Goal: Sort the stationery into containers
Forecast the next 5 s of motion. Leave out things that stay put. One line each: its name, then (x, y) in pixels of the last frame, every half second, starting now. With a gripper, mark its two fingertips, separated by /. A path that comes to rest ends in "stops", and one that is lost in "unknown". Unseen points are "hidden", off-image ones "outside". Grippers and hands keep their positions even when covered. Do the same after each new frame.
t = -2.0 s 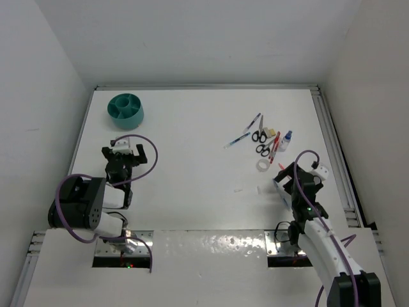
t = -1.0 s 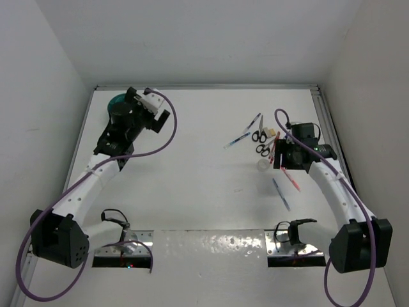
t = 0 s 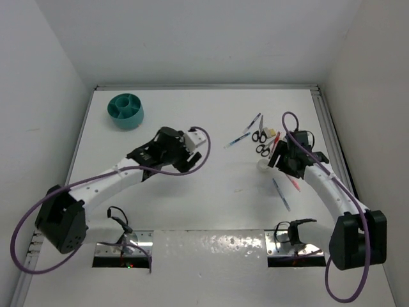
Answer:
clear pinkish pen cap: (238, 190) (238, 190) hidden hidden hidden (213, 107) (202, 108) (188, 113) (181, 112) (175, 109) (173, 107)
robot's left gripper: (185, 151)/(195, 164) (233, 176)/(238, 188) (237, 186)/(241, 195) (237, 188)/(240, 194) (239, 187)/(240, 189) (216, 116)/(217, 117) (202, 104)/(203, 106) (182, 110)/(183, 113) (178, 110)/(180, 112) (173, 106)/(175, 109) (171, 105)/(173, 107)
robot's right gripper: (271, 165)/(286, 171) (278, 164)/(293, 172) (276, 169)/(291, 176) (277, 169)/(292, 176) (278, 171)/(293, 178) (281, 165)/(297, 170) (290, 170)/(298, 172) (286, 174)/(299, 172) (282, 177)/(292, 174) (286, 177)/(292, 175) (289, 174)/(290, 174)

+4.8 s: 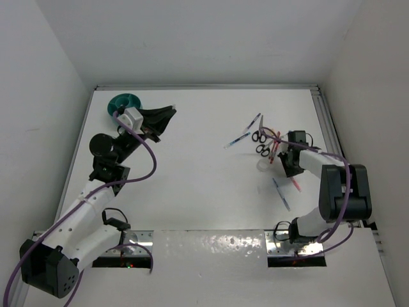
pink pen: (290, 177) (288, 168) (237, 150) (205, 141) (194, 139) (193, 139) (193, 137) stops
clear pinkish pen cap: (174, 108) (173, 106) (180, 107) (184, 108) stops
robot's left gripper: (172, 106)/(174, 108) (170, 104)/(172, 106) (179, 109)/(181, 109) (186, 109)/(187, 110) stops
robot's right gripper: (289, 175)/(291, 174) (288, 168)/(289, 167) (242, 146)/(242, 145) (198, 138)/(198, 138) (194, 137)/(194, 136) stops

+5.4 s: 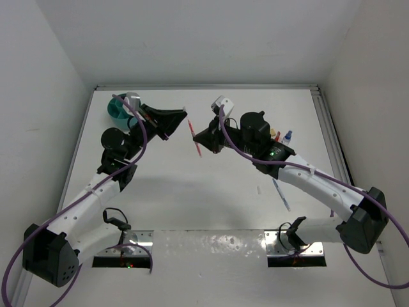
pink pen: (194, 138) (194, 138) (193, 136) (192, 135) (191, 134) (189, 134) (189, 134) (189, 137) (189, 141) stops
clear pinkish pen cap: (185, 111) (186, 113) (186, 113) (187, 114) (186, 114) (186, 115) (186, 116) (188, 119) (190, 123) stops
robot's left gripper: (184, 110)/(186, 111) (185, 112)/(187, 113) (186, 113)/(187, 114) (187, 114)/(188, 115) (186, 115)/(188, 116) (186, 115)/(188, 116) (187, 116)/(188, 118) (187, 116)/(189, 117) (190, 122)/(191, 124) (190, 126)/(192, 127) (189, 123)/(191, 124)
robot's right gripper: (194, 137)/(195, 136) (194, 137)/(195, 136) (194, 137)/(194, 136) (193, 134)/(193, 133) (190, 131)/(190, 131) (190, 131)/(190, 131) (190, 132)/(190, 131) (189, 131)/(189, 130) (188, 120)/(189, 120) (194, 122)/(197, 119) (187, 143)/(200, 131)

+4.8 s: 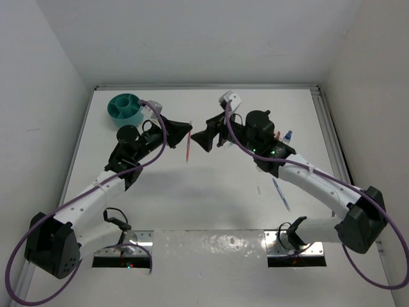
pink pen: (189, 143) (189, 141) (188, 139) (188, 135) (188, 133) (181, 136) (139, 113) (126, 101) (131, 106) (135, 108) (137, 110)
clear pinkish pen cap: (190, 125) (190, 123) (188, 121) (188, 119) (187, 117) (181, 120) hidden hidden hidden hidden (142, 104)
robot's left gripper: (189, 124)/(191, 125) (189, 123)/(191, 124) (188, 122)/(190, 123) (188, 119)/(189, 120) (187, 118)/(189, 119) (180, 119)/(182, 120) (139, 90)/(141, 90) (130, 78)/(132, 79) (135, 85)/(137, 86) (138, 90)/(140, 91) (132, 91)/(142, 96)
robot's right gripper: (192, 135)/(206, 121) (186, 144)/(190, 140) (185, 140)/(186, 139) (186, 137)/(186, 136) (185, 134)/(186, 134) (187, 123)/(200, 112) (206, 123)/(222, 113) (213, 119)/(227, 112) (213, 110)/(226, 104) (216, 110)/(230, 104) (220, 108)/(234, 101)

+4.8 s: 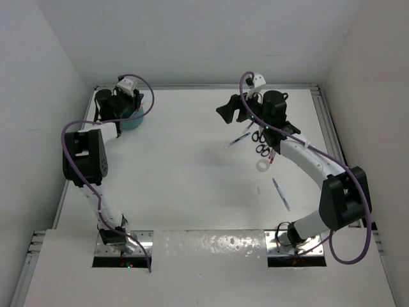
clear bluish pen cap: (259, 190) (259, 190) (259, 190) (259, 190) (259, 190) (259, 190) (251, 188) (228, 154) (214, 152) (208, 152) (206, 152)
robot's left gripper: (135, 91)/(142, 94) (131, 85)/(141, 90) (132, 66)/(141, 68) (165, 93)/(176, 99) (163, 107)/(175, 113) (159, 104)/(171, 109) (163, 107)/(174, 113) (185, 132)/(190, 145) (198, 148)/(198, 157) (202, 148)/(203, 159) (204, 146)/(205, 156)
robot's right gripper: (218, 108)/(233, 102) (222, 110)/(237, 103) (245, 144)/(255, 141) (255, 185)/(264, 183) (255, 192)/(261, 190) (254, 191)/(258, 190) (252, 189)/(253, 189) (229, 149)/(229, 149) (215, 152)/(216, 151) (208, 152)/(208, 151) (206, 152)/(207, 151)

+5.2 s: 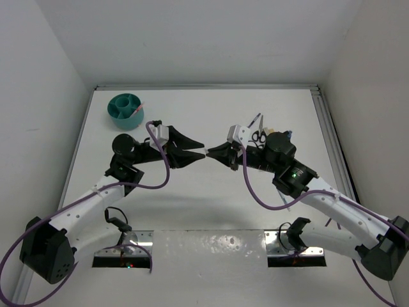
blue pen: (281, 194) (281, 194) (281, 194) (281, 194) (281, 194) (281, 194) (281, 195) (279, 195) (274, 195) (261, 193) (257, 193)
clear bluish pen cap: (206, 152) (206, 150) (206, 149) (207, 147) (205, 144) (202, 143) (200, 142) (198, 142) stops
robot's left gripper: (204, 145)/(205, 154) (205, 143)/(207, 152) (206, 145)/(207, 149) (206, 144)/(207, 147) (205, 141)/(206, 143) (201, 140)/(202, 143) (198, 140)/(199, 142) (196, 140)/(198, 141) stops
robot's right gripper: (206, 152)/(207, 151) (206, 151)/(206, 150) (206, 150)/(206, 149) (206, 149)/(206, 148) (206, 157)/(212, 142) (237, 163)/(255, 153) (269, 184)/(284, 184) (270, 190)/(280, 191) (269, 187)/(272, 188) (260, 186)/(262, 187) (253, 186)/(254, 186)

